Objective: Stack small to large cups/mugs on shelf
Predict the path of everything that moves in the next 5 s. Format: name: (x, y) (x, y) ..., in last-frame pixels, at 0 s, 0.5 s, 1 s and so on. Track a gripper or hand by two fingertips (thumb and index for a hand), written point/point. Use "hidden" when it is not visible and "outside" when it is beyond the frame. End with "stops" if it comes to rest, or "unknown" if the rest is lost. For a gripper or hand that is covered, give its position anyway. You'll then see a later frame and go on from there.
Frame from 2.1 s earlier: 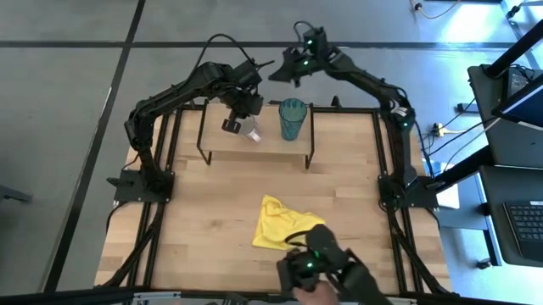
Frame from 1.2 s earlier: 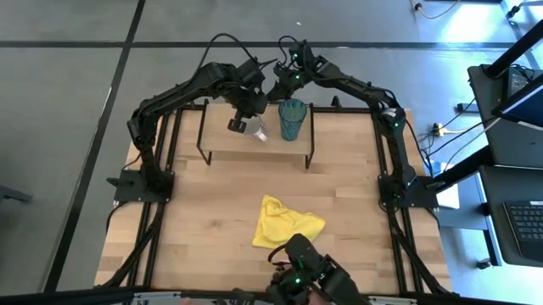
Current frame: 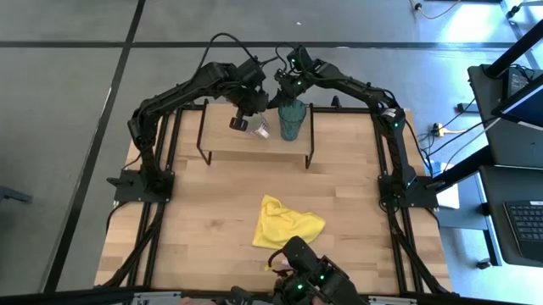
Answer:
human hand on the right: (298, 303)/(320, 290) (298, 303)/(320, 290) (298, 303)/(320, 290) (298, 303)/(320, 290) (298, 303)/(320, 290) (298, 303)/(320, 290) (295, 303)/(315, 289) (292, 303)/(310, 289) stops

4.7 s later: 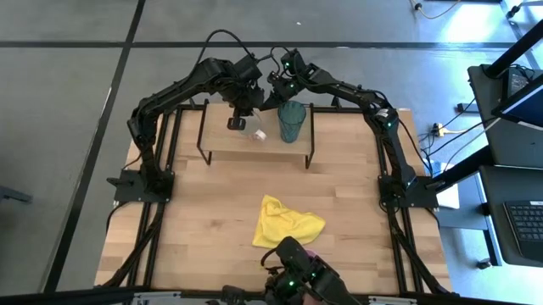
teal translucent tumbler: (291, 121) (291, 121) (291, 121) (291, 121) (291, 121) (291, 121) (291, 121) (291, 121) (291, 121) (287, 125) (287, 131)
human hand on the right: (290, 303)/(309, 288) (291, 303)/(310, 288) (292, 303)/(311, 288) (292, 303)/(311, 287) (293, 299)/(313, 283) (305, 295)/(327, 280) (331, 300)/(351, 286) outside outside outside outside
robot's left gripper: (253, 113)/(252, 115) (254, 111)/(254, 114) (253, 108)/(252, 112) (250, 106)/(249, 110) (239, 97)/(240, 102) (229, 95)/(230, 99) (220, 85)/(223, 89) (215, 96)/(218, 98) (226, 107)/(228, 108) (229, 105)/(231, 107) (233, 103)/(234, 105)
robot's right gripper: (260, 109)/(260, 109) (260, 109)/(260, 109) (261, 109)/(261, 109) (261, 109)/(261, 109) (261, 105)/(261, 105) (267, 86)/(267, 86) (283, 44)/(283, 44) (288, 86)/(289, 85) (283, 111)/(284, 111) (278, 129)/(278, 129) (274, 126)/(274, 126)

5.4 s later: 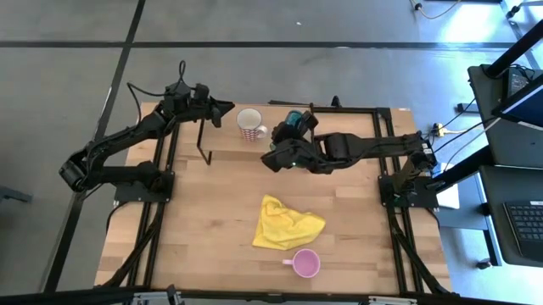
robot's right gripper: (276, 128)/(276, 127) (290, 133)/(295, 128) (283, 149)/(291, 140) (284, 160)/(291, 151) (285, 158)/(292, 149) (286, 153)/(293, 145) (283, 155)/(291, 146) (285, 150)/(292, 141) (287, 143)/(295, 135) stops

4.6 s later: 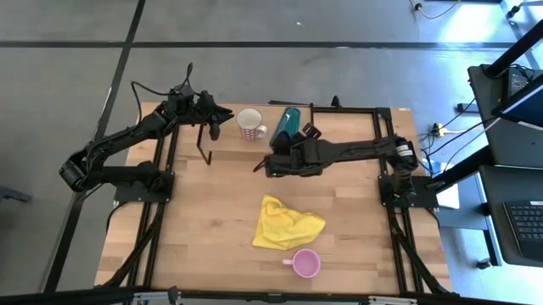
teal translucent tumbler: (285, 130) (282, 130) (274, 133) (278, 132) (285, 130) (288, 127) (285, 112) (302, 91) (313, 107) (314, 132) (312, 136)
robot's left gripper: (233, 112)/(234, 115) (233, 112)/(234, 115) (232, 113)/(234, 116) (232, 113)/(234, 116) (232, 115)/(233, 119) (232, 115)/(233, 119) (231, 118)/(232, 121) (230, 122)/(231, 125) (229, 123)/(230, 126) (226, 130)/(227, 133) (224, 120)/(225, 123)
robot's right gripper: (288, 142)/(293, 136) (288, 140)/(292, 136) (290, 138)/(291, 137) (294, 137)/(295, 136) (300, 133)/(301, 133) (305, 136)/(305, 136) (299, 117)/(300, 117) (320, 102)/(321, 102) (334, 115)/(334, 115) (335, 137)/(336, 137) (332, 141)/(332, 141)

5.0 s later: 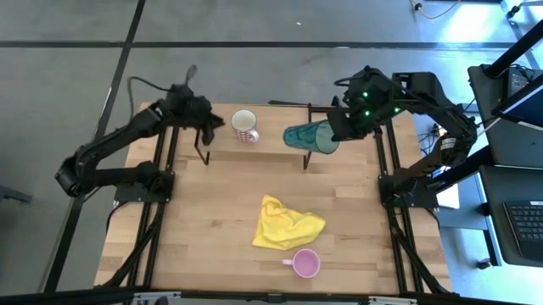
teal translucent tumbler: (312, 136) (311, 136) (311, 151) (305, 174) (294, 192) (290, 202) (290, 208) (291, 212) (292, 213) (291, 209) (290, 201)
robot's left gripper: (224, 120)/(225, 123) (221, 88)/(223, 92) (236, 97)/(237, 101) (234, 124)/(235, 128) (223, 131)/(224, 135) (218, 133)/(220, 137) stops
robot's right gripper: (332, 141)/(332, 141) (332, 140)/(333, 140) (331, 153)/(331, 153) (327, 179)/(328, 179) (310, 196)/(311, 196) (299, 190)/(300, 189) (299, 192)/(300, 192) (306, 218)/(307, 218) (306, 214)/(307, 214) (309, 223)/(310, 223) (303, 205)/(304, 205)

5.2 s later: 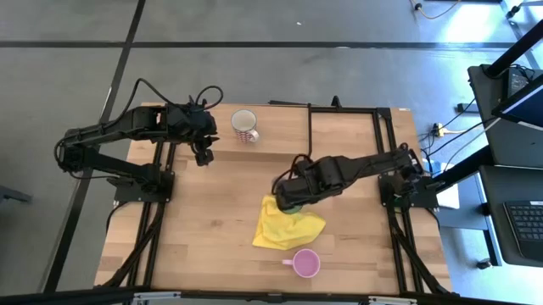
teal translucent tumbler: (289, 198) (300, 212) (327, 238) (341, 249) (351, 256) (350, 262) (346, 267) (346, 268) (344, 266) stops
robot's right gripper: (302, 197)/(303, 197) (316, 211)/(317, 210) (346, 233)/(347, 233) (374, 256)/(375, 256) (376, 254)/(377, 254) (363, 261)/(363, 261) (362, 268)/(362, 267) (359, 267)/(360, 267) (357, 266)/(358, 265) stops

